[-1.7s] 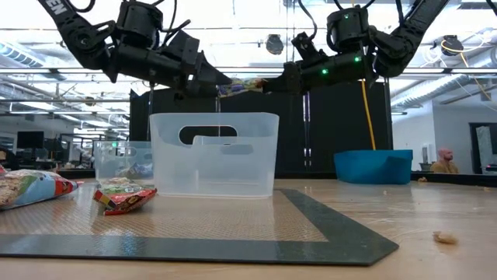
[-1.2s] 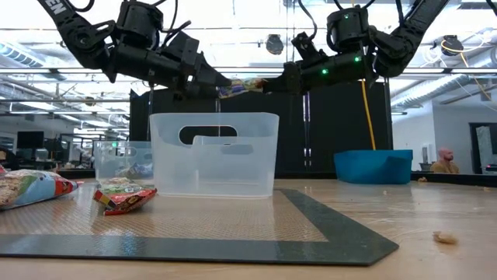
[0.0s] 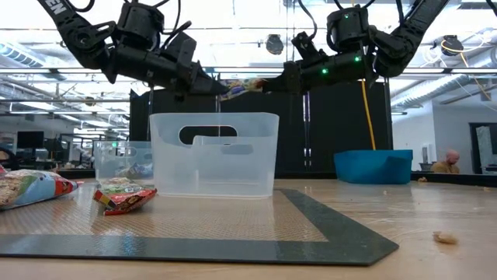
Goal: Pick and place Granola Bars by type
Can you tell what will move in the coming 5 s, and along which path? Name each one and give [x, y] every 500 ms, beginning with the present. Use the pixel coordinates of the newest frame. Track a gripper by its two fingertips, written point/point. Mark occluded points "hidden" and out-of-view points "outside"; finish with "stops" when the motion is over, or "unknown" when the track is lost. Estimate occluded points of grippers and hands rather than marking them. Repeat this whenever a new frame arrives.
purple and yellow granola bar: [243, 88] [218, 88] [192, 88] [169, 97] [150, 117] [135, 136] [136, 150] [136, 165] stops
robot's left gripper: [227, 90]/[227, 90] [226, 93]/[226, 93] [194, 78]/[194, 78] [142, 100]/[142, 100] [122, 123]/[122, 123] [125, 129]/[126, 129] [129, 134]/[138, 132] [123, 98]/[119, 79] [38, 125]/[40, 110] outside/[1, 143] outside
robot's right gripper: [264, 93]/[264, 93] [264, 105]/[270, 104] [298, 82]/[306, 82] [335, 79]/[343, 82] [336, 80]/[345, 84] stops

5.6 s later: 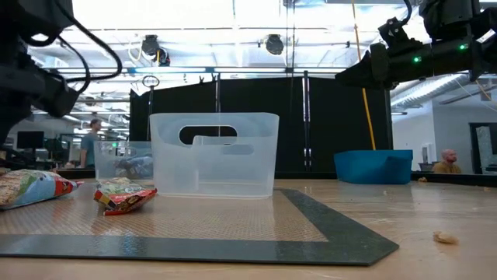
red and blue granola bar: [1, 171] [5, 170] [9, 169] [57, 155] [132, 122] [167, 99] [172, 101] [176, 87] [185, 54] [209, 53] [229, 110]
robot's left gripper: outside outside outside [99, 143]/[99, 143] [145, 92]/[145, 92] [176, 62]/[176, 62] [176, 71]/[176, 71] [178, 57]/[178, 57] [183, 25]/[183, 25] [207, 26]/[207, 26] [232, 79]/[232, 79]
robot's right gripper: [335, 83]/[343, 87] [335, 83]/[343, 87] [335, 83]/[343, 87] [340, 88]/[346, 89] [360, 90]/[365, 94] [361, 103]/[365, 106] [371, 95]/[373, 99] [375, 92]/[377, 97] stops

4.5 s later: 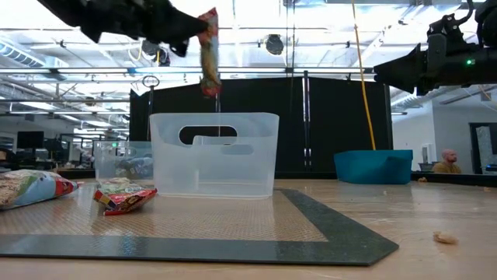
red and blue granola bar: [209, 53] [229, 110] [235, 139] [244, 142] [254, 144] [259, 145] [259, 145] [259, 145] [246, 156] [233, 166] [220, 177]
robot's left gripper: [207, 26]/[207, 26] [232, 79]/[232, 79] [237, 107]/[237, 107] [237, 107]/[237, 106] [234, 98]/[233, 96] [202, 129]/[196, 120] [244, 76]/[241, 70] [259, 86]/[259, 86] [293, 114]/[293, 114] [265, 122]/[265, 122] [237, 121]/[237, 121]

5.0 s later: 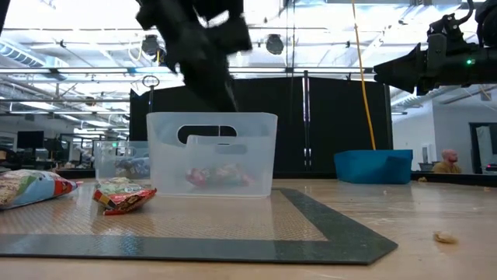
red and blue granola bar: [30, 189] [30, 189] [30, 189] [30, 189] [30, 189] [30, 189] [26, 183] [27, 181] [86, 118] [145, 83] [185, 73]
robot's left gripper: [237, 121]/[237, 121] [157, 94]/[157, 94] [96, 104]/[96, 104] [30, 164]/[33, 163] [10, 168]/[46, 158] [27, 169]/[63, 162] [21, 190]/[51, 184] [47, 184]/[48, 183] [123, 104]/[123, 104] [163, 60]/[163, 60] [202, 32]/[202, 32]

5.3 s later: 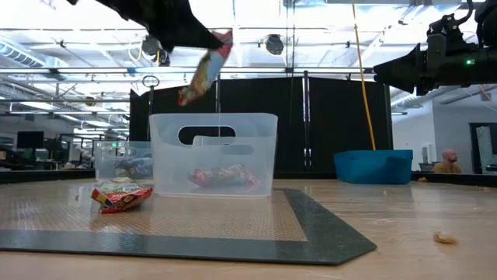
red and blue granola bar: [207, 70] [210, 75] [213, 80] [187, 76] [154, 83] [139, 119] [143, 128] [176, 98] [209, 119] [215, 136] [221, 153]
robot's left gripper: [221, 45]/[221, 44] [238, 55]/[238, 55] [237, 48]/[237, 48] [181, 48]/[181, 47] [156, 61]/[156, 61] [141, 114]/[141, 114] [151, 93]/[151, 93] [193, 79]/[193, 79] [230, 100]/[230, 100] [233, 105]/[233, 105] [231, 107]/[232, 106]

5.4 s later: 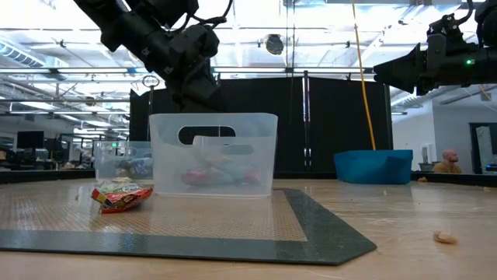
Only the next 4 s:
red and blue granola bar: [121, 196] [121, 196] [121, 196] [119, 193] [103, 176] [54, 186] [36, 187] [25, 185] [17, 184]
silicone mat with black border: [162, 222] [162, 222] [162, 222] [159, 222] [149, 222] [137, 220] stops
robot's left gripper: [229, 108]/[230, 105] [166, 93]/[161, 81] [137, 111]/[134, 104] [122, 185]/[121, 184] [90, 188]/[90, 187] [45, 171]/[47, 171] [46, 163]/[55, 160] [57, 168]/[75, 162] [32, 188]/[62, 182]

